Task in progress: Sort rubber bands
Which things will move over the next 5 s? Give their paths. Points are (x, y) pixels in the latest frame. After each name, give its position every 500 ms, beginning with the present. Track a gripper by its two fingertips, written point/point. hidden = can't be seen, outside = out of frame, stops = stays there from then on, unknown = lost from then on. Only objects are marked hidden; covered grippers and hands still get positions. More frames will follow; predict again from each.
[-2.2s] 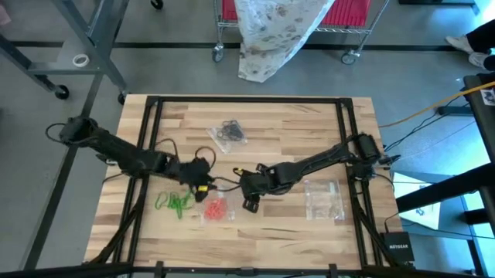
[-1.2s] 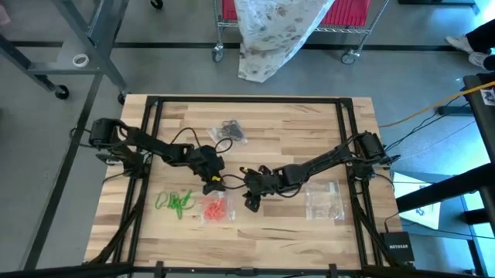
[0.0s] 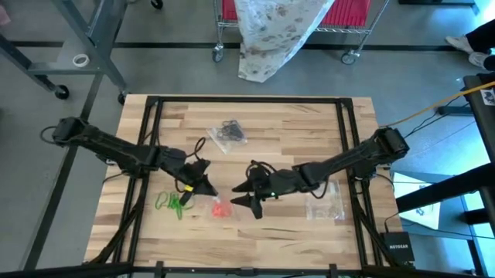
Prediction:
clear bag of red rubber bands: (221, 205) (222, 201) (221, 199) (221, 198) (222, 198) (224, 198) (225, 198) (225, 196) stops
robot's left gripper: (217, 195)/(217, 195) (219, 191)/(219, 191) (218, 192)/(218, 192) (218, 193)/(218, 193) (218, 193)/(218, 193) (219, 191)/(219, 191) (219, 190)/(219, 190) (219, 190)/(219, 190) (214, 187)/(214, 187) (208, 186)/(208, 186) (213, 186)/(211, 192)
robot's right gripper: (231, 200)/(232, 191) (226, 197)/(231, 183) (222, 193)/(225, 184) (224, 194)/(224, 194) (223, 199)/(224, 191) (224, 201)/(224, 195) (224, 196)/(225, 193) (224, 193)/(224, 193) (225, 194)/(225, 194) stops

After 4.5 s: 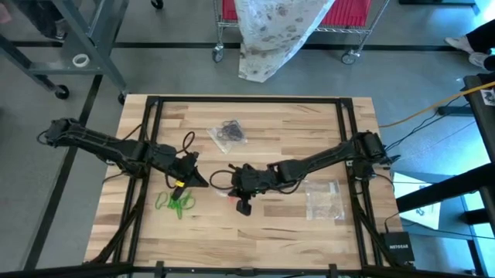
robot's left gripper: (208, 186)/(208, 186) (213, 186)/(211, 192) (220, 189)/(217, 197) (226, 187)/(224, 195) (227, 189)/(226, 194) stops
robot's right gripper: (230, 196)/(230, 196) (228, 196)/(228, 196) (228, 195)/(228, 195) (228, 195)/(228, 195) (228, 194)/(228, 194) (228, 194)/(228, 194) (233, 194)/(233, 194) (236, 199)/(236, 198) (247, 199)/(248, 192) (239, 198)/(240, 192) (241, 197)/(241, 194)

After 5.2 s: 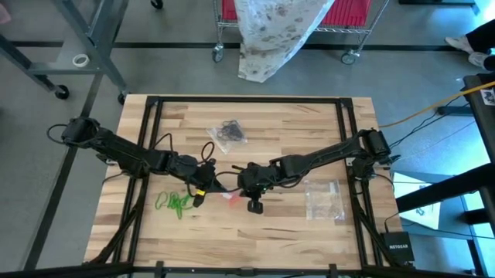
clear bag of red rubber bands: (234, 196) (231, 192) (230, 188) (228, 189) (227, 189) (228, 184) (228, 180) (227, 181) (225, 181) (227, 181) (232, 178)
robot's right gripper: (241, 195)/(241, 195) (238, 193)/(238, 193) (237, 192)/(237, 192) (233, 192)/(233, 192) (233, 195)/(234, 193) (244, 200)/(244, 191) (245, 187)/(246, 177) (243, 185)/(243, 175) (242, 184)/(242, 175) (246, 183)/(246, 174) (245, 181)/(244, 172)

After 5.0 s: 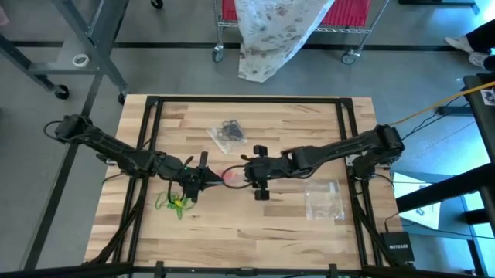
clear bag of red rubber bands: (232, 178) (230, 181) (227, 185) (228, 186) (233, 189) (234, 187) (233, 187) (232, 184) (231, 182) (230, 185) (230, 193)
robot's left gripper: (225, 183)/(225, 183) (225, 183)/(225, 183) (225, 183)/(225, 183) (225, 182)/(224, 184) (219, 170)/(218, 179) (230, 178)/(230, 186) (231, 176)/(231, 184) (230, 182)/(230, 184) (225, 176)/(225, 176) (224, 176)/(224, 176) (220, 193)/(220, 193)
robot's right gripper: (245, 181)/(244, 172) (238, 186)/(238, 177) (239, 187)/(239, 185) (243, 178)/(243, 178) (247, 178)/(247, 178) (247, 178)/(247, 178) (245, 177)/(245, 177) (245, 177)/(245, 177) (245, 180)/(245, 180) (251, 180)/(252, 172) (254, 175)/(254, 167)

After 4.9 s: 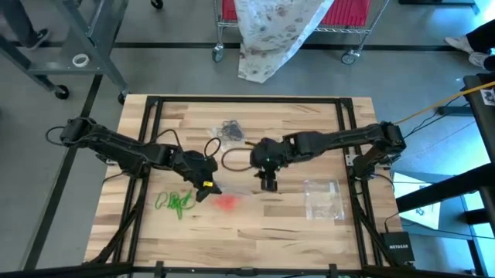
clear bag of red rubber bands: (230, 195) (227, 186) (224, 184) (223, 184) (218, 186) stops
robot's left gripper: (222, 192)/(222, 192) (219, 171)/(220, 175) (217, 171)/(219, 178) (216, 183)/(217, 189) (208, 184)/(207, 190) (214, 165)/(216, 172) (214, 169)/(216, 175) (215, 169)/(216, 175) (215, 169)/(216, 175) (217, 168)/(219, 174) (217, 166)/(219, 172)
robot's right gripper: (255, 178)/(255, 170) (247, 171)/(248, 164) (238, 173)/(238, 165) (243, 177)/(244, 170) (245, 197)/(246, 189) (225, 182)/(226, 174) stops

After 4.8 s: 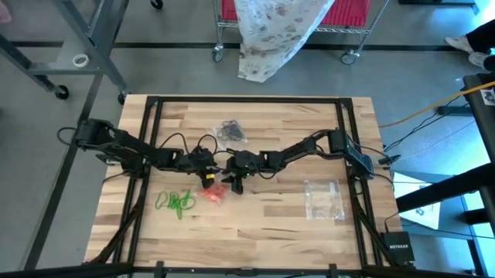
robot's right gripper: (223, 181)/(224, 175) (223, 182)/(224, 175) (226, 182)/(226, 176) (228, 185)/(229, 179) (232, 193)/(233, 187) (227, 183)/(229, 177) (236, 189)/(237, 182) (238, 188)/(239, 181) (240, 188)/(241, 181) stops

